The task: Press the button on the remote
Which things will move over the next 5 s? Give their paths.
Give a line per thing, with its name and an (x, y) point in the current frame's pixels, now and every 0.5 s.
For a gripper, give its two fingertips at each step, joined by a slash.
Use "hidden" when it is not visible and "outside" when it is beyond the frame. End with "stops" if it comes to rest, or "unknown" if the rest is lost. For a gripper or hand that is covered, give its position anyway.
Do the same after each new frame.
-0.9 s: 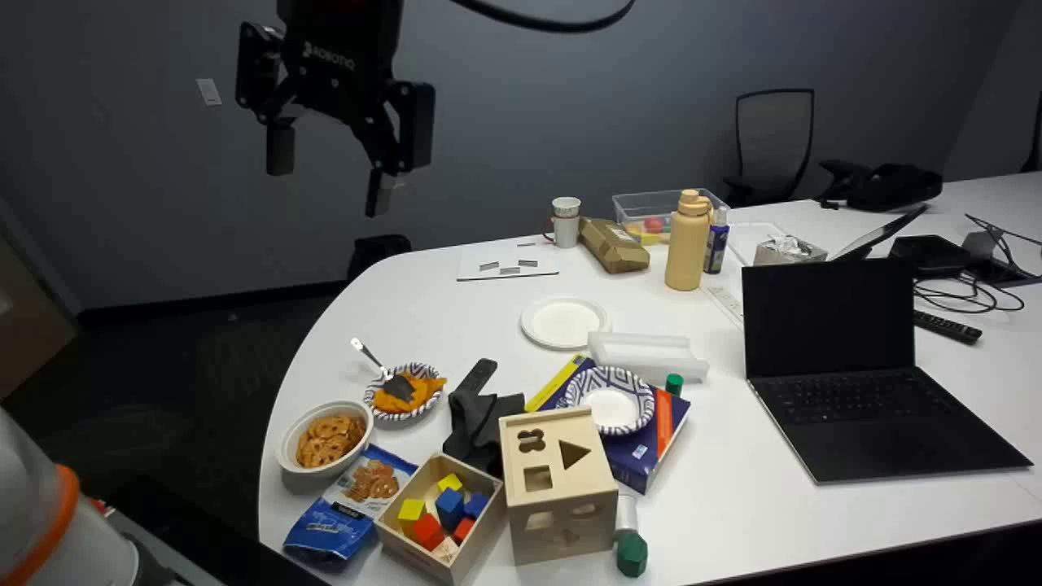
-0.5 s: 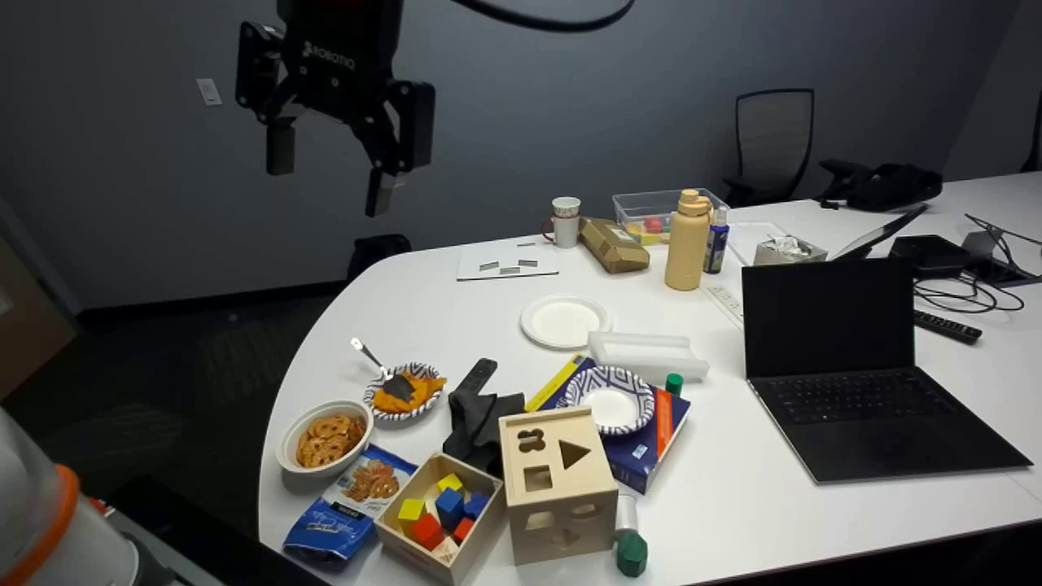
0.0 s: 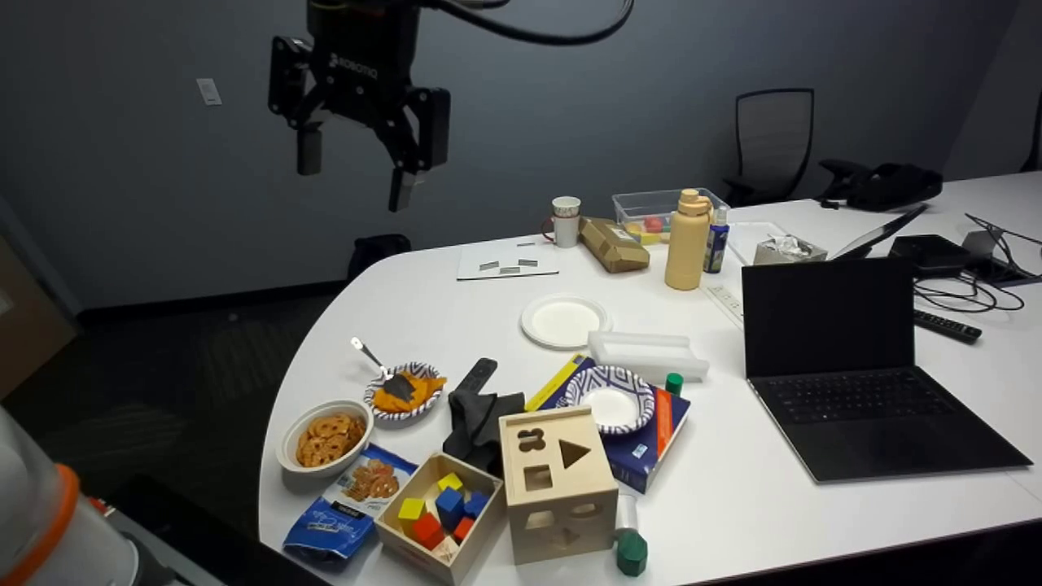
gripper: (397, 211)/(314, 178) (452, 220)/(393, 204) (477, 262)/(433, 247) (492, 305)/(454, 288) (499, 330)/(463, 315) (501, 345)/(467, 331) (496, 359)/(479, 352) (485, 364)/(485, 364) (475, 367)/(475, 366) (475, 371)/(475, 371) (475, 377)/(475, 376)

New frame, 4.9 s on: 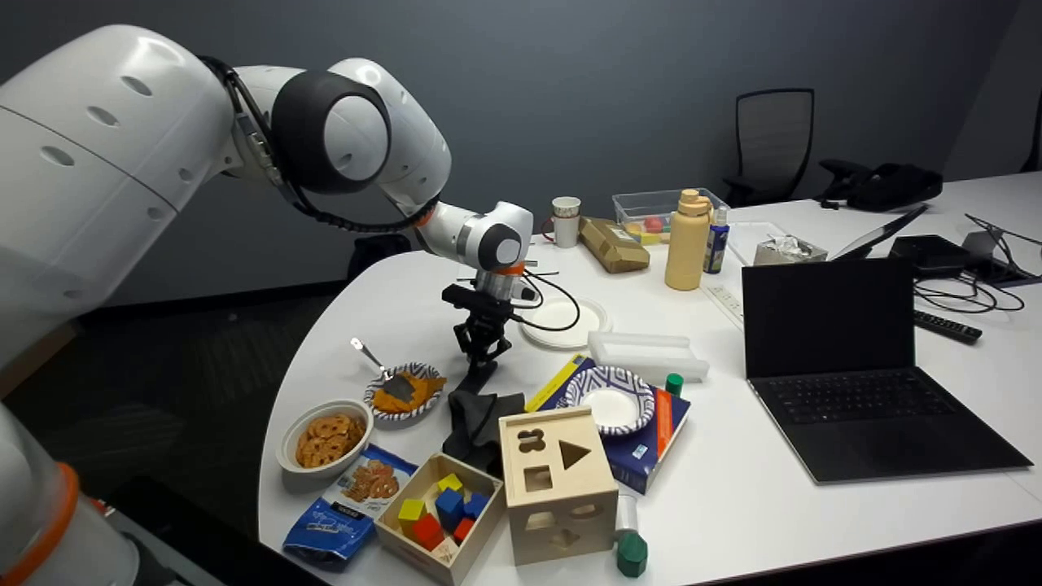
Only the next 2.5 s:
gripper: (475, 376)/(475, 376) (476, 376)/(475, 376) (473, 379)/(473, 379) (479, 370)/(478, 370) (490, 329)/(484, 327) (501, 292)/(472, 283)

